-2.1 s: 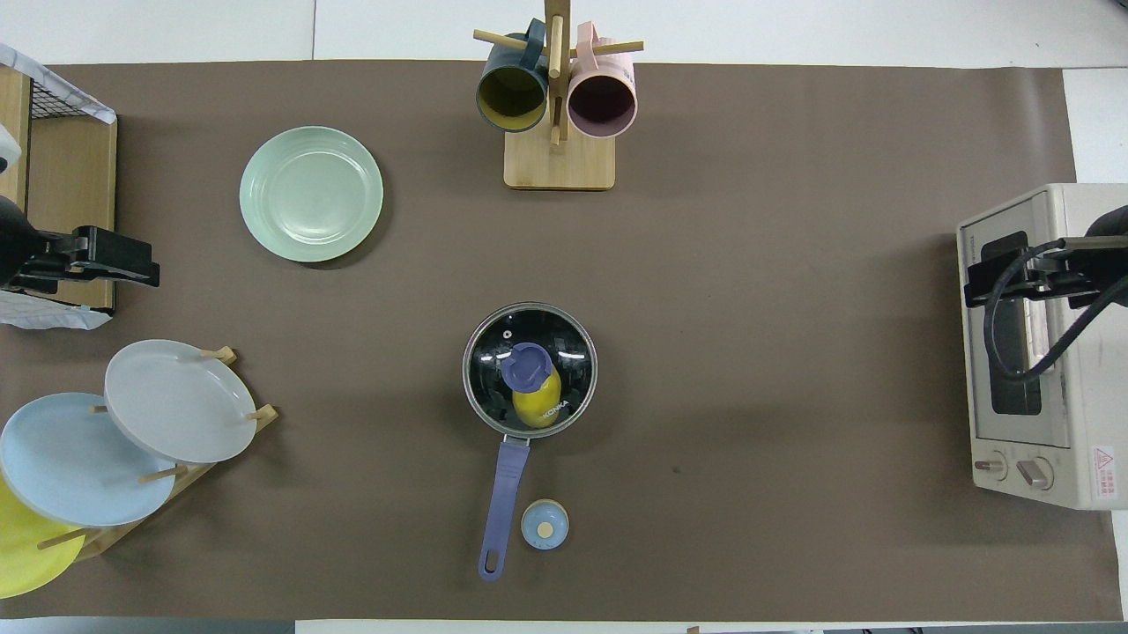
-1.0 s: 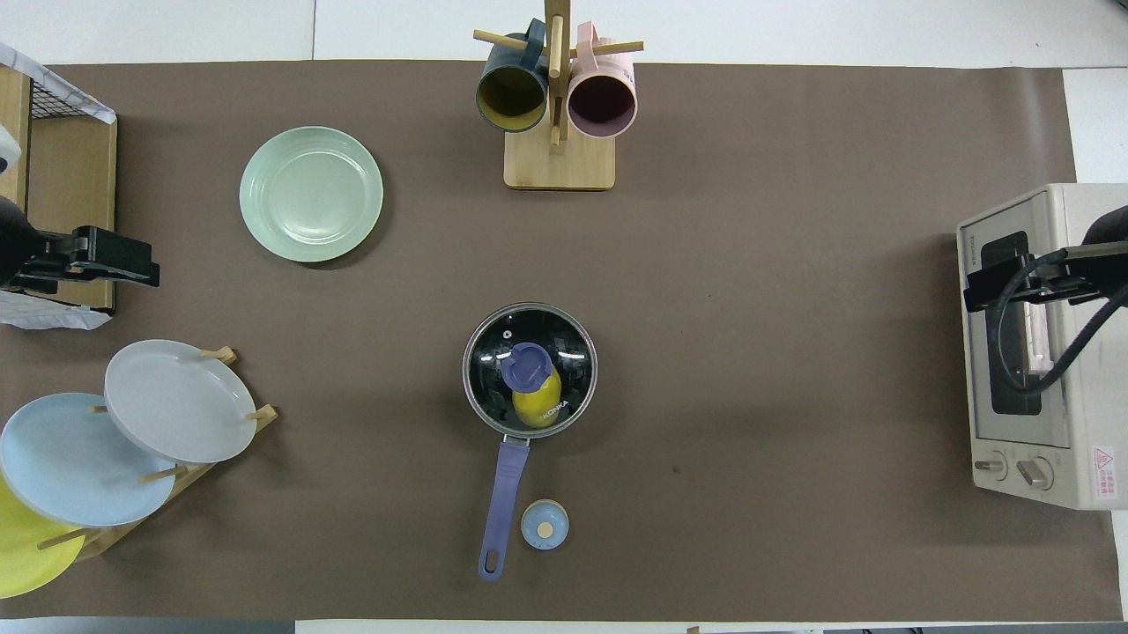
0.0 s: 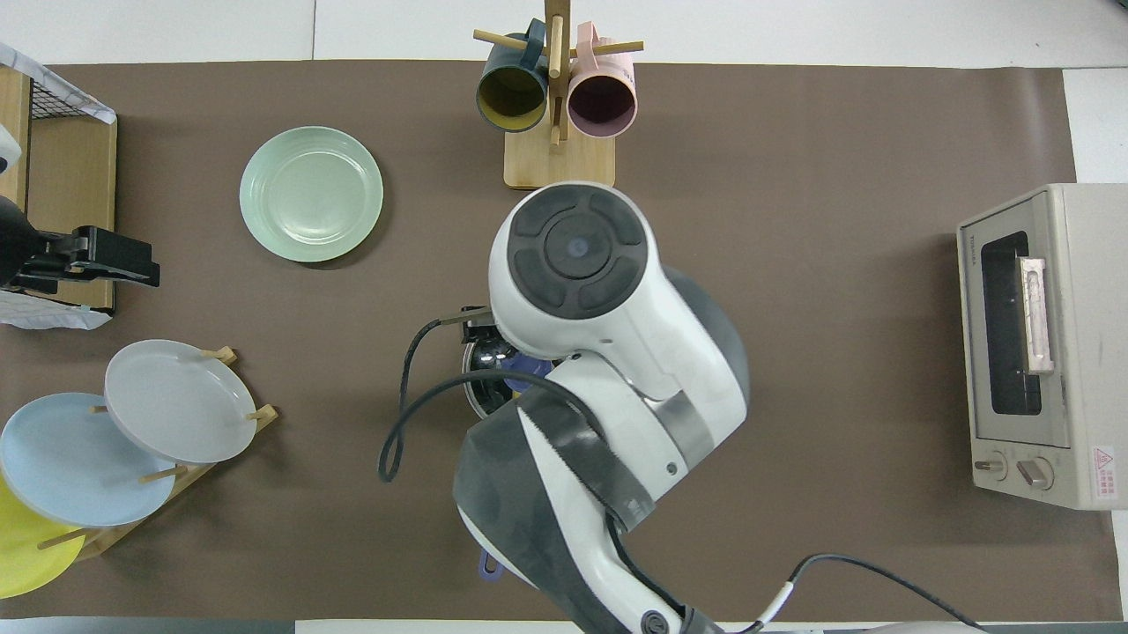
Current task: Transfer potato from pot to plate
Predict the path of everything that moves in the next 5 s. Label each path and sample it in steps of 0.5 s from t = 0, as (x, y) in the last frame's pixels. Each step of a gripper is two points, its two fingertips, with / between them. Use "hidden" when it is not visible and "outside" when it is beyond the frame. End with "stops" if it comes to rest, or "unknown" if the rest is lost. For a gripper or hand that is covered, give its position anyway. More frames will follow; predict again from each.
glass lid with blue knob: (529, 368) hidden hidden hidden (529, 368) (576, 330) (683, 281) (832, 266) (865, 310) (865, 321) (865, 321)
robot's left gripper: (147, 274)/(50, 281) (147, 274)/(50, 281) (147, 274)/(50, 281) (147, 274)/(50, 281) (147, 274)/(50, 281) (147, 274)/(50, 281) (151, 274)/(53, 281) (187, 284)/(90, 291) (439, 332)/(359, 347) (522, 340)/(454, 359) (542, 354)/(477, 373)
robot's right gripper: (577, 320)/(496, 330) (554, 348)/(481, 364) (554, 354)/(487, 369) (553, 361)/(496, 374) (548, 364)/(501, 375) (570, 341)/(520, 353) (745, 244)/(697, 260) (873, 261)/(833, 280) (892, 306)/(851, 325) (940, 269)/(876, 293) (1033, 262)/(946, 273)

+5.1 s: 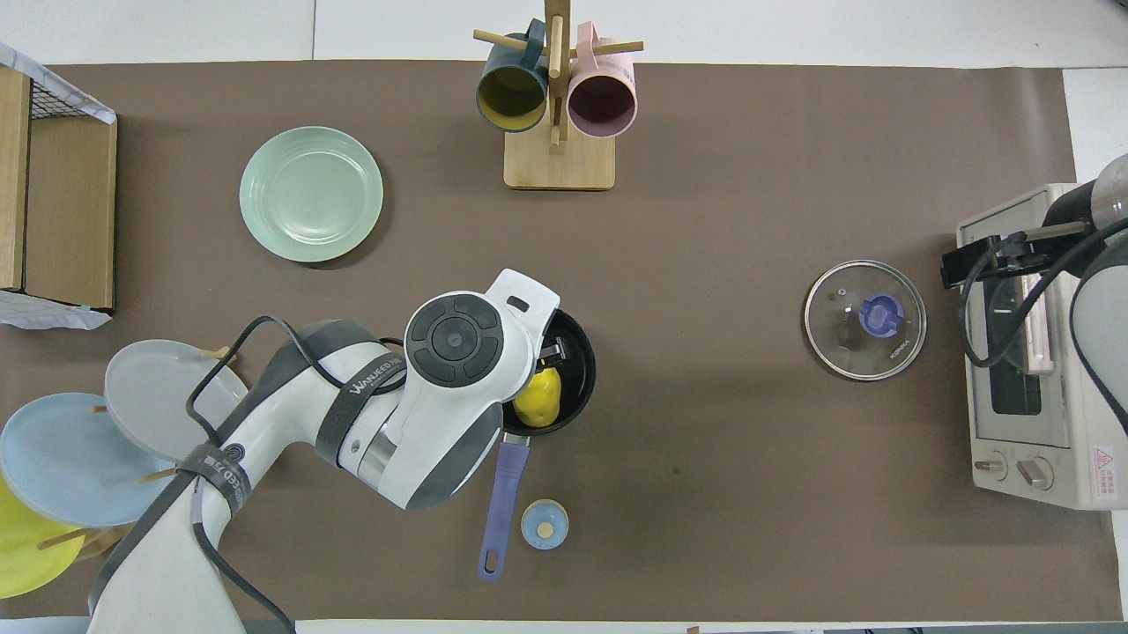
yellow potato: (536, 393) (536, 393) hidden hidden (534, 386) (433, 313) (323, 256) (283, 209) (306, 191) (316, 190) (316, 190)
robot's left gripper: (544, 358)/(480, 377) (558, 369)/(496, 390) (567, 379)/(507, 399) (563, 384)/(518, 399) (558, 378)/(517, 392) (463, 294)/(414, 315) (265, 229)/(216, 240) (305, 202)/(263, 211) (317, 184)/(274, 192) (307, 166)/(243, 178) (211, 183)/(128, 199)
robot's right gripper: (1030, 265)/(942, 277) (1031, 276)/(943, 288) (1045, 285)/(957, 293) (1048, 286)/(959, 294) (1052, 287)/(964, 294) (1057, 286)/(968, 293) (1056, 286)/(967, 293) (1056, 286)/(967, 293) (1051, 286)/(962, 293) (1051, 285)/(962, 293) (1069, 303)/(977, 310)

